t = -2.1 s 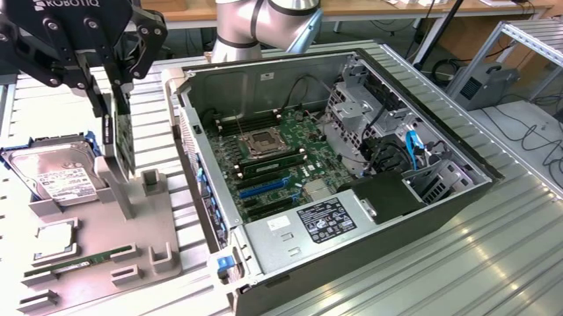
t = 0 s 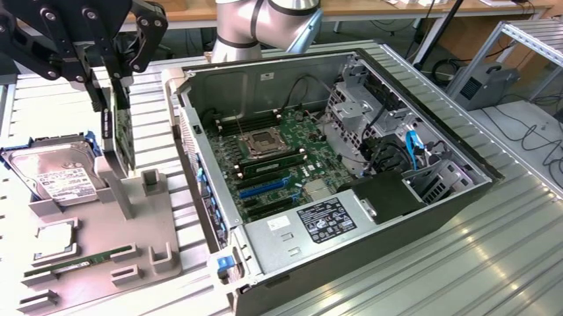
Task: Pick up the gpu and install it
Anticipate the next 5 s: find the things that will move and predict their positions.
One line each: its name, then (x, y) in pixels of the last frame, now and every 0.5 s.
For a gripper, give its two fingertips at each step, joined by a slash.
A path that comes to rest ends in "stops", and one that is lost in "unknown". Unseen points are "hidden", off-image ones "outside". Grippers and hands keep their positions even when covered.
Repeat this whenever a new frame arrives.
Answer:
graphics card: (117, 124) (121, 124) (125, 123) (128, 123) (130, 123) (132, 123) (133, 124) (134, 125) stops
black two-finger gripper: (99, 111)/(124, 108) (104, 110)/(128, 107) (108, 110)/(132, 107) (111, 110)/(135, 106) (113, 110)/(137, 107) (115, 110)/(139, 107) (116, 111)/(140, 107) (118, 111)/(141, 108) stops

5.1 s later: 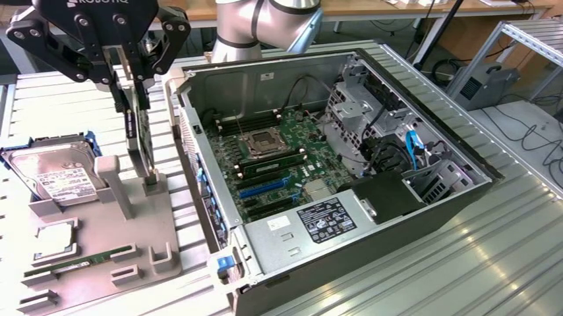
graphics card: (138, 126) (139, 126) (141, 127) (142, 127) (143, 128) (144, 128) (145, 129) (146, 130) stops
black two-finger gripper: (121, 111)/(145, 109) (123, 112)/(146, 109) (124, 113)/(147, 110) (125, 113)/(148, 110) (126, 114)/(149, 110) (127, 114)/(150, 111) (129, 115)/(151, 112) (130, 116)/(153, 112) stops

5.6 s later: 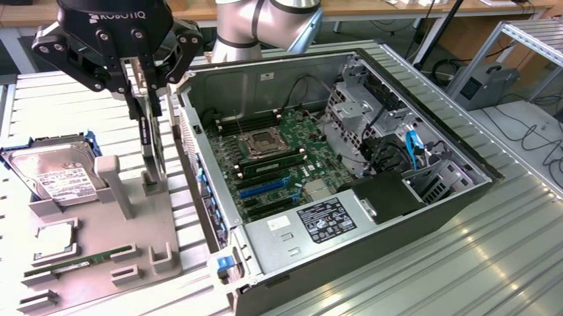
graphics card: (150, 133) (150, 133) (151, 134) (152, 135) (153, 136) (154, 137) (155, 138) (155, 139) stops
black two-finger gripper: (135, 119)/(157, 116) (136, 120)/(157, 117) (137, 121)/(158, 118) (138, 123)/(159, 119) (139, 124)/(160, 120) (139, 125)/(161, 121) (140, 126)/(162, 122) (141, 127)/(162, 123) (142, 128)/(164, 125) stops

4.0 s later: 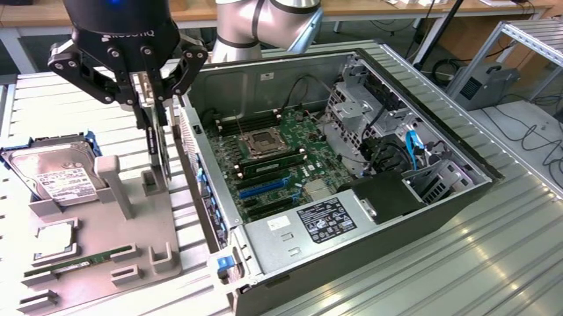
graphics card: (156, 140) (157, 142) (158, 143) (158, 143) (159, 144) (159, 145) (160, 146) stops
black two-finger gripper: (142, 128)/(164, 125) (143, 130)/(164, 126) (144, 131)/(165, 128) (144, 132)/(165, 129) (145, 133)/(166, 130) (145, 134)/(166, 131) (146, 136)/(167, 132) (147, 137)/(167, 133) stops

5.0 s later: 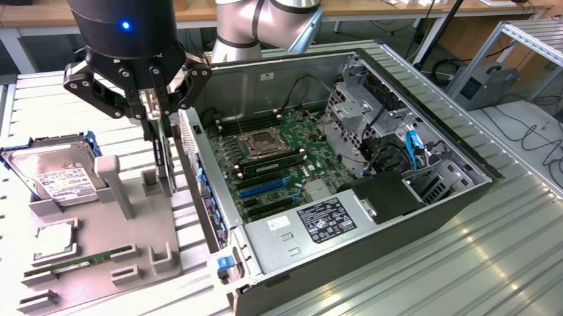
graphics card: (163, 149) (164, 150) (165, 151) (166, 153) (166, 154) (167, 155) (168, 156) (168, 157) stops
black two-finger gripper: (149, 140)/(170, 137) (150, 142)/(170, 138) (151, 143)/(171, 139) (151, 144)/(171, 140) (152, 145)/(172, 142) (153, 146)/(172, 143) (154, 148)/(173, 144) (154, 149)/(174, 145) stops

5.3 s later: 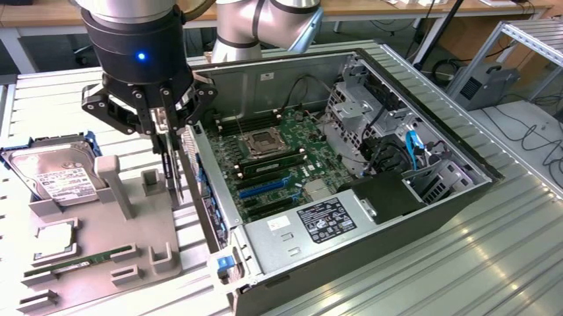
graphics card: (171, 161) (172, 162) (172, 163) (173, 164) (173, 165) (174, 166) (174, 167) (175, 168) stops
black two-finger gripper: (157, 153)/(176, 149) (158, 154)/(177, 151) (159, 155)/(178, 151) (160, 156)/(179, 153) (161, 158)/(179, 154) (161, 159)/(180, 155) (162, 160)/(180, 156) (163, 160)/(181, 157) stops

